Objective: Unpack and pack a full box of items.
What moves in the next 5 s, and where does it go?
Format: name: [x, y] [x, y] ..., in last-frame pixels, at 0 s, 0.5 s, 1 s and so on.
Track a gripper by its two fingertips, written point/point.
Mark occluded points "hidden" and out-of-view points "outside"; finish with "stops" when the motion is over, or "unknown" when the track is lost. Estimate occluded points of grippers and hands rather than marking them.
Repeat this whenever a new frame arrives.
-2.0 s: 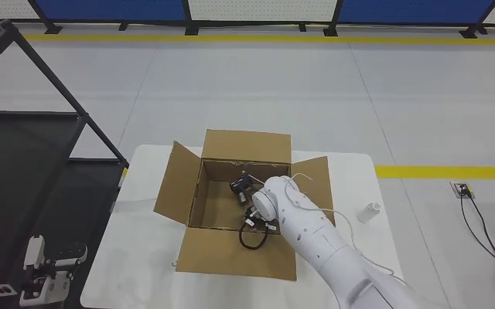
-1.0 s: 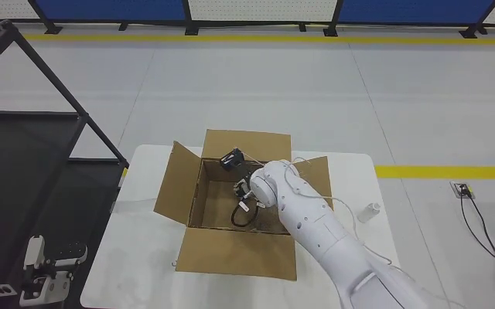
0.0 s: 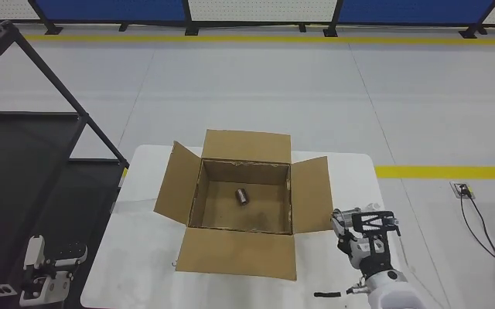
flanged metal fitting: [346, 218] [343, 221] [341, 224] [340, 226] [340, 226] [339, 226] [338, 231] [338, 235] hidden [335, 226] [336, 229]
robot's left gripper: [75, 246]/[33, 239] [75, 246]/[33, 239] [75, 246]/[33, 239] [75, 246]/[33, 239] [75, 246]/[33, 239] [75, 246]/[33, 239] [75, 246]/[33, 239] [75, 246]/[33, 239] [72, 246]/[29, 238] [54, 254]/[2, 249] [54, 254]/[2, 249]
robot's right gripper: [333, 219]/[361, 217] [331, 236]/[352, 235] [326, 224]/[345, 225] [327, 225]/[346, 226] [322, 225]/[352, 226] [323, 222]/[360, 223] [333, 209]/[384, 213] [336, 201]/[388, 207] [275, 194]/[325, 180] [219, 196]/[256, 172] [219, 206]/[254, 185]

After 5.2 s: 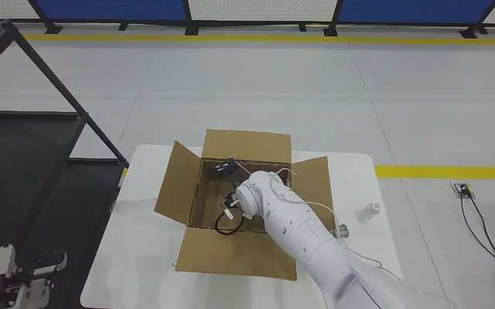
robot's left gripper: [54, 254]/[2, 249] [54, 254]/[2, 249] [54, 254]/[2, 249] [68, 251]/[24, 245] [88, 258]/[53, 256] [89, 256]/[56, 254] [87, 255]/[52, 254] [85, 255]/[50, 254] [88, 253]/[55, 252] [91, 250]/[58, 248] [91, 250]/[58, 248]
robot's right gripper: [220, 206]/[255, 187] [219, 206]/[254, 188] [229, 206]/[257, 195] [221, 202]/[256, 189] [221, 201]/[258, 193] [222, 199]/[259, 192] [223, 201]/[260, 191] [237, 203]/[247, 200] [237, 205]/[245, 202] [244, 209]/[252, 205] [235, 215]/[265, 199]

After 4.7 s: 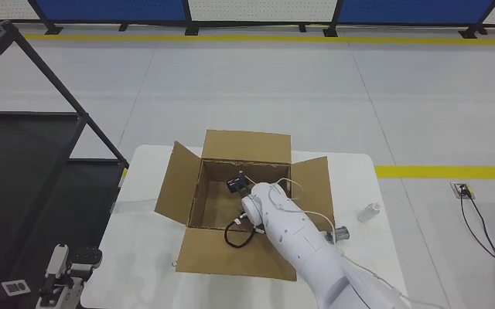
smooth metal cylinder: hidden hidden hidden hidden [243, 194] [235, 193] [236, 193] [236, 192] [273, 186] [355, 213] [358, 234]
robot's left gripper: [91, 250]/[59, 248] [89, 251]/[56, 250] [85, 254]/[50, 253] [85, 254]/[51, 254] [89, 254]/[57, 254] [92, 251]/[61, 251] [92, 248]/[61, 247] [90, 250]/[58, 251] [98, 254]/[68, 255] [127, 252]/[107, 254] [133, 250]/[117, 250]
robot's right gripper: [247, 213]/[257, 207] [233, 215]/[267, 198] [242, 211]/[258, 204] [243, 208]/[253, 204] [243, 197]/[251, 194] [233, 199]/[241, 193] [234, 197]/[242, 191] [233, 199]/[241, 193] [262, 188]/[270, 182] [353, 220]/[362, 219] [352, 238]/[361, 240]

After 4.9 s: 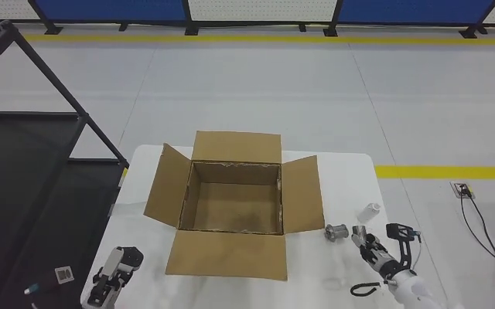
smooth metal cylinder: [359, 233] [357, 237] [354, 238] [352, 238] [351, 239] [350, 241] [349, 243] [349, 243] [350, 243] [350, 243] hidden
robot's left gripper: [133, 250]/[116, 251] [134, 249]/[120, 249] [133, 249]/[119, 250] [131, 249]/[115, 250] [130, 248]/[114, 249] [130, 248]/[114, 249] [131, 247]/[115, 248] [103, 236]/[71, 238] [83, 240]/[46, 239] [81, 243]/[42, 243] [80, 242]/[40, 242]
robot's right gripper: [354, 236]/[362, 238] [352, 240]/[361, 243] [350, 241]/[360, 243] [348, 241]/[358, 243] [343, 241]/[362, 245] [340, 240]/[367, 246] [343, 229]/[381, 239] [330, 225]/[359, 212] [313, 218]/[331, 200] [303, 212]/[323, 192] [297, 203]/[320, 184]

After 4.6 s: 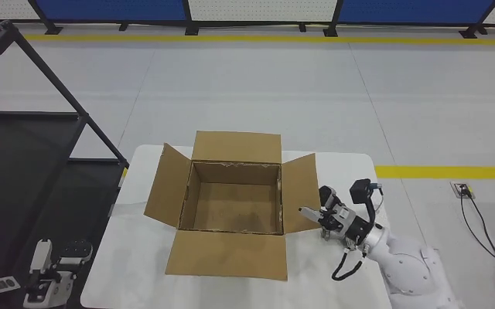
robot's left gripper: [80, 243]/[41, 243] [80, 242]/[41, 242] [88, 238]/[52, 237] [90, 238]/[55, 237] [91, 241]/[57, 240] [89, 242]/[54, 242] [90, 242]/[55, 243] [93, 242]/[58, 243] [94, 243]/[60, 244] [108, 245]/[78, 245] [107, 243]/[77, 242]
robot's right gripper: [299, 212]/[320, 191] [299, 202]/[324, 184] [321, 222]/[349, 203] [302, 238]/[324, 220] [289, 229]/[309, 215] [279, 238]/[298, 220] [271, 242]/[288, 223] [269, 250]/[284, 228] [282, 244]/[304, 223] [309, 253]/[343, 237] [313, 249]/[351, 233]

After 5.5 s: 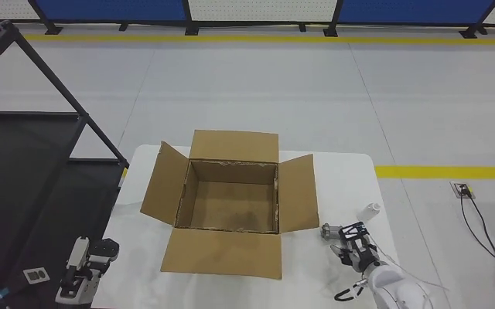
smooth metal cylinder: [350, 242] [351, 241] [352, 232] [351, 224] [347, 236] [343, 248] [339, 253] [333, 247] [326, 240] stops
robot's left gripper: [108, 242]/[80, 240] [106, 240]/[77, 239] [105, 237]/[75, 235] [94, 238]/[59, 237] [82, 240]/[42, 239] [95, 235]/[62, 233] [97, 235]/[65, 233] [98, 236]/[67, 234] [96, 236]/[63, 234] [93, 236]/[60, 234] [90, 237]/[56, 235]
robot's right gripper: [329, 249]/[365, 236] [342, 242]/[359, 237] [350, 232]/[360, 230] [341, 209]/[351, 207] [342, 223]/[352, 221] [358, 241]/[363, 240] [358, 242]/[358, 242] [334, 253]/[351, 244] [322, 253]/[345, 241] [312, 253]/[346, 235] [312, 248]/[337, 235]

